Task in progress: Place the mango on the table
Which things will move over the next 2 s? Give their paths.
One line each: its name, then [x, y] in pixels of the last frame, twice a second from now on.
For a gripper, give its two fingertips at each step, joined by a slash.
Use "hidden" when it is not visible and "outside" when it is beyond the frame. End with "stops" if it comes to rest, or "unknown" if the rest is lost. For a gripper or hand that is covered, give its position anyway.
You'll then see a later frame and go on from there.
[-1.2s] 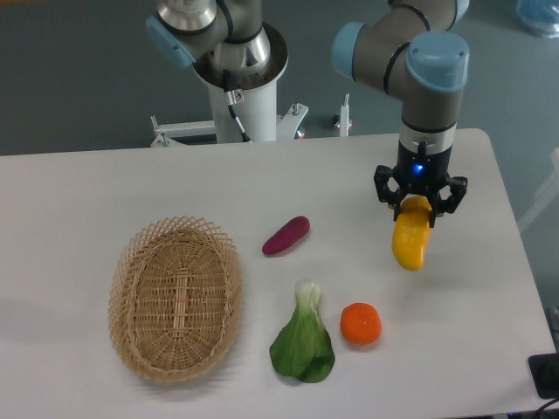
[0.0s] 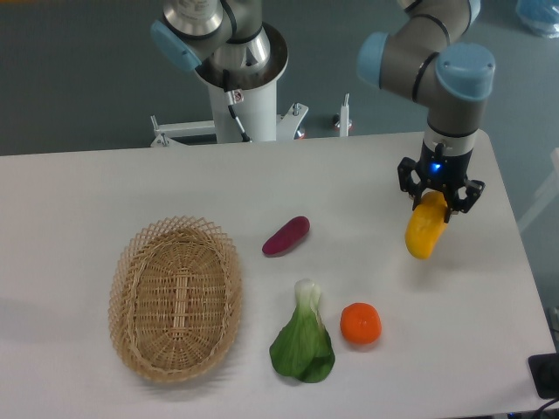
yellow mango: [426, 225] [413, 222] [402, 220] stops
gripper: [450, 217]/[422, 207] [433, 214]/[408, 201] [424, 213]/[395, 197] [441, 214]/[401, 193] [458, 211]/[416, 191]

